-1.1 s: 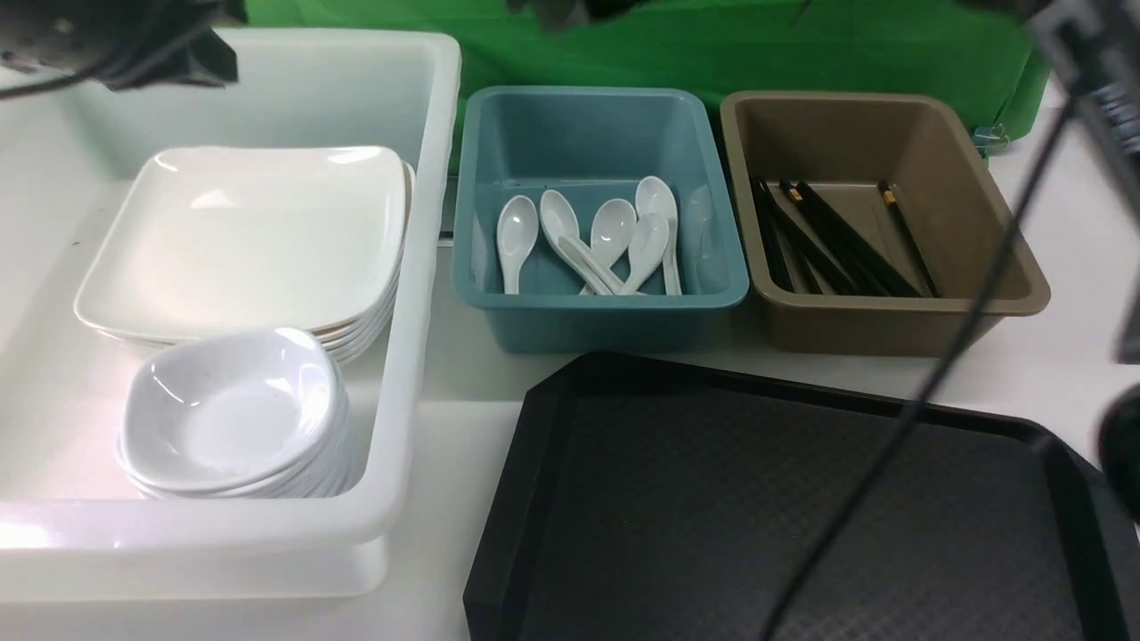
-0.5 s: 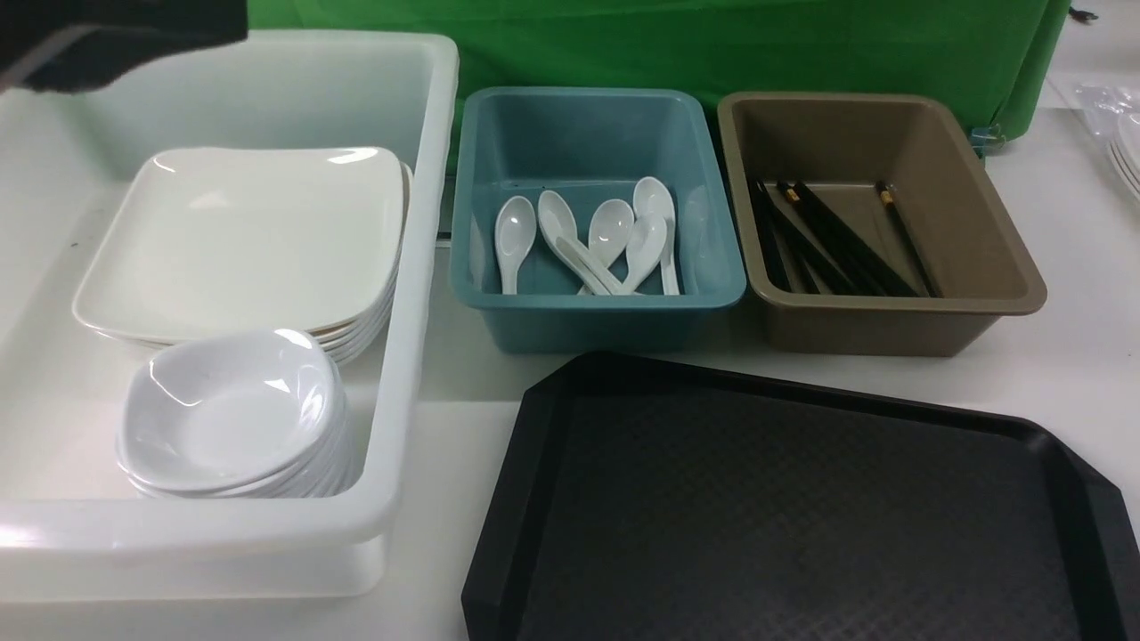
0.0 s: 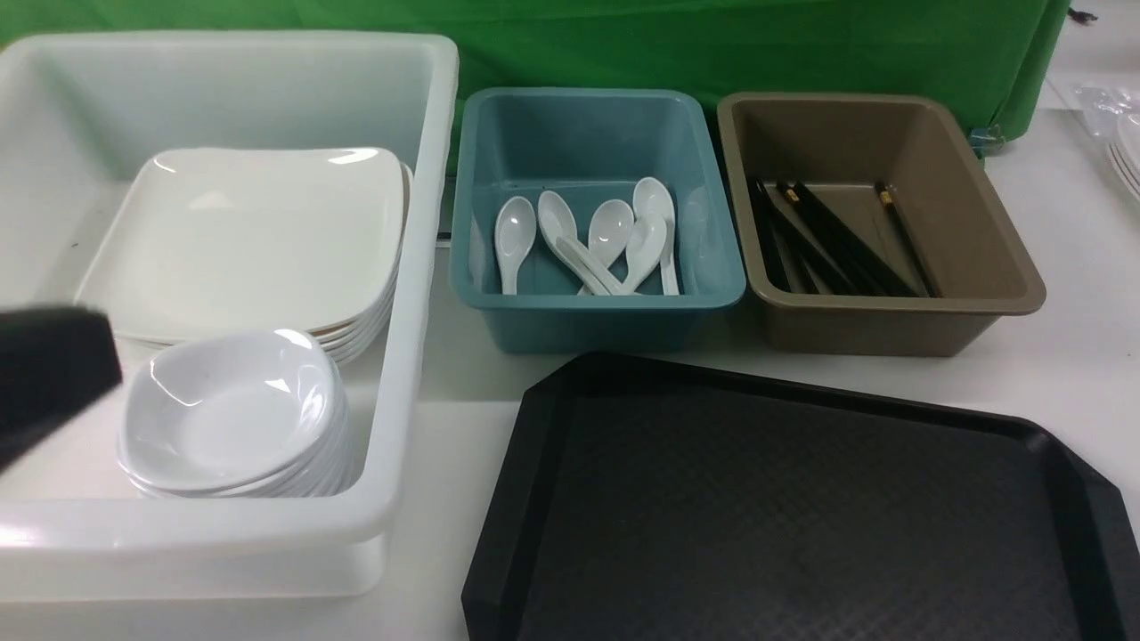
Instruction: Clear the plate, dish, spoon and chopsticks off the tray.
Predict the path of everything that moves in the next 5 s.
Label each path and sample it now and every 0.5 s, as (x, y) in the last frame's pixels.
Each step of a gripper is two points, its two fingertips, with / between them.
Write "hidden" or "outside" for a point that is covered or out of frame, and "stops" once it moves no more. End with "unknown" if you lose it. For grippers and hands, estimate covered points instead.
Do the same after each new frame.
robot's left gripper: (73, 380)/(74, 380) (109, 540)/(111, 541) (105, 529)/(107, 530) outside (25, 585)/(28, 585) (36, 585)/(40, 585) stops

